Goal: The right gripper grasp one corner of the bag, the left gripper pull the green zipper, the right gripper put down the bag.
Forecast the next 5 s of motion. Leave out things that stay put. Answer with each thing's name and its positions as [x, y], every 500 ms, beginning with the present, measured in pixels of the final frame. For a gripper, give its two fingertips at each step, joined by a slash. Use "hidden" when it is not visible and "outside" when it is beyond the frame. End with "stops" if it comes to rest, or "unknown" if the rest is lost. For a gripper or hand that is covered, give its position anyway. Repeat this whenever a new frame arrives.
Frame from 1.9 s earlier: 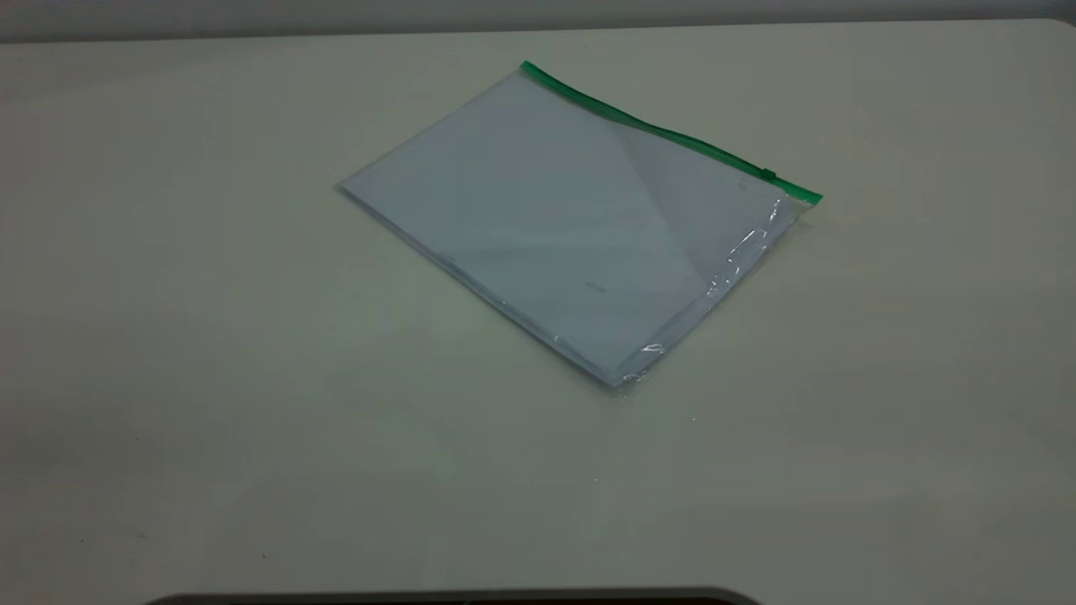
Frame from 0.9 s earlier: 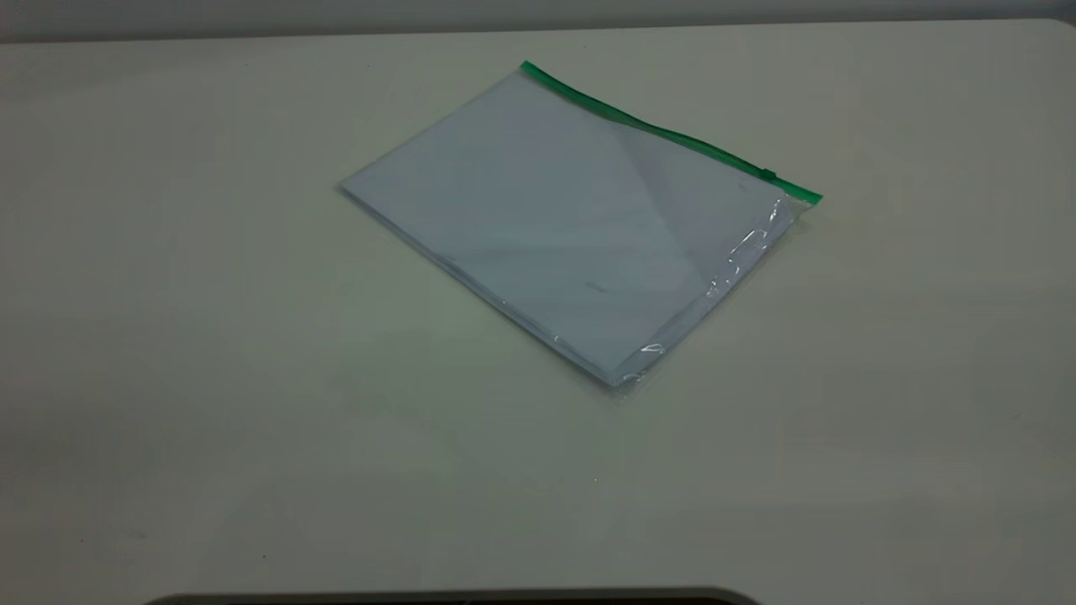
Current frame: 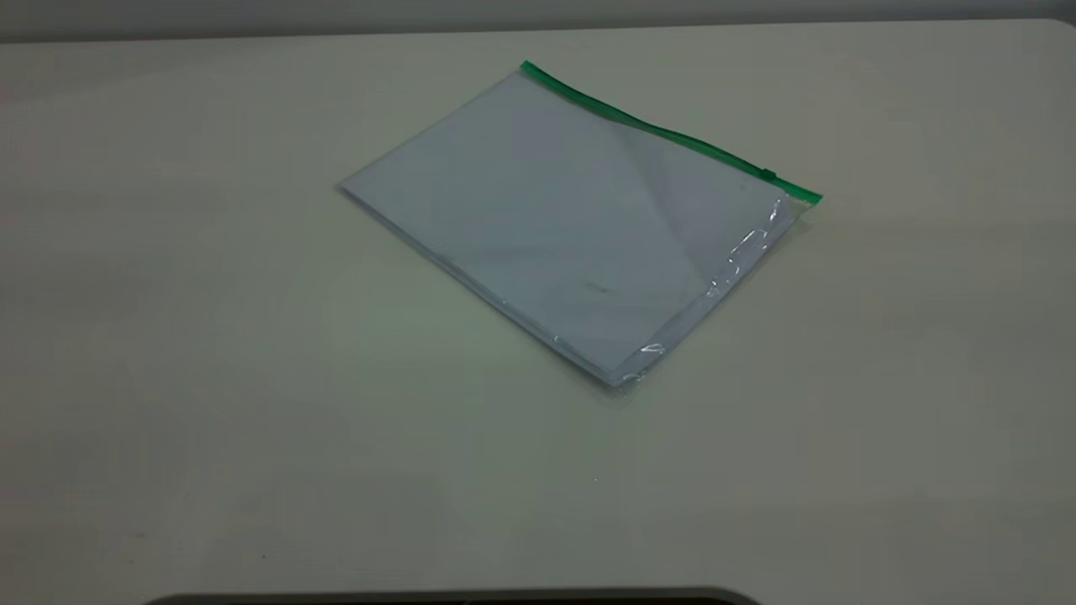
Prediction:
clear plastic bag with green zipper: [578, 217] [578, 217] [578, 217] [578, 217] [578, 217] [578, 217] [578, 215] [549, 216] [451, 237] [328, 264] [303, 265]
robot's left gripper: outside outside outside [160, 1]/[221, 1] [166, 10]/[226, 10] [177, 5]/[237, 2] [178, 4]/[239, 0] outside/[237, 2] outside/[313, 19] [321, 15]/[331, 48] [351, 22]/[357, 55]
robot's right gripper: outside outside [992, 19]/[1069, 24] [790, 151]/[839, 163] [800, 183]/[843, 202] [779, 204]/[817, 218] [740, 194]/[764, 210] [729, 170]/[730, 171] [600, 171]/[601, 171] [445, 136]/[445, 136] [382, 136]/[383, 135]

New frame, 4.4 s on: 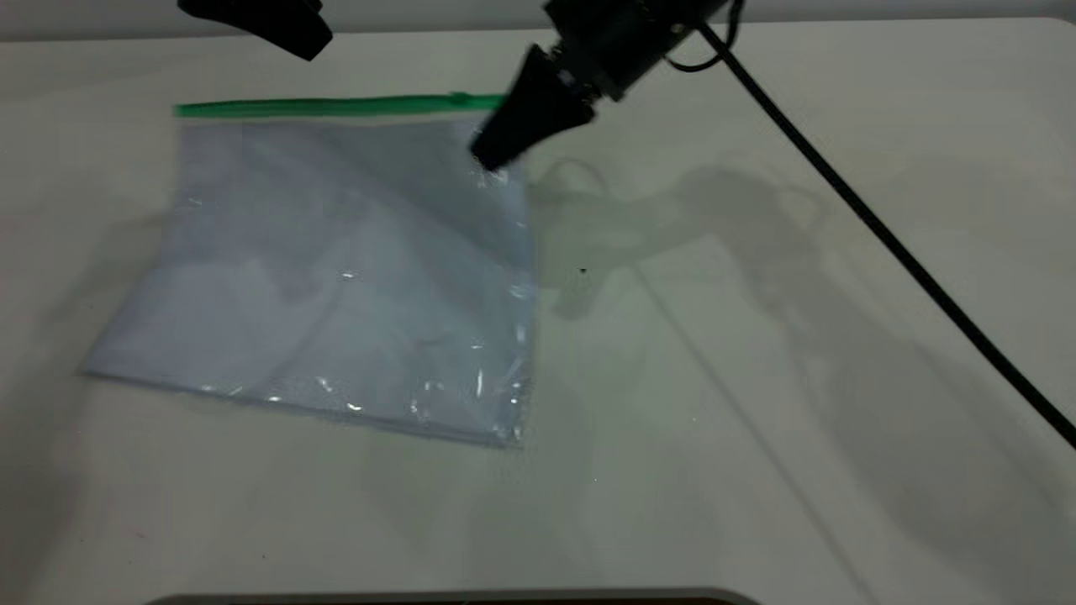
clear plastic bag with green zipper: [335, 264] [310, 264] [286, 265] [262, 266] [259, 266] [257, 264] [260, 264] [358, 240] [459, 220] [502, 218] [508, 265]
robot's left gripper: [312, 17]/[322, 51] [345, 15]/[354, 48] [359, 53]/[362, 84] [362, 72]/[364, 96] [362, 78]/[364, 89] [362, 78]/[363, 89] [359, 89]/[359, 92] [355, 73]/[356, 76] [320, 104]/[321, 107] [262, 145]/[264, 148] [256, 147]/[260, 153]
robot's right gripper: [477, 152]/[477, 151] [394, 134]/[395, 133] [380, 137]/[380, 136] [379, 137]/[380, 135] [377, 138]/[378, 137] [374, 134]/[375, 133] [374, 134]/[375, 133] [486, 71]/[487, 71] [613, 39]/[614, 39] [649, 47]/[650, 46] [661, 53]/[671, 51]

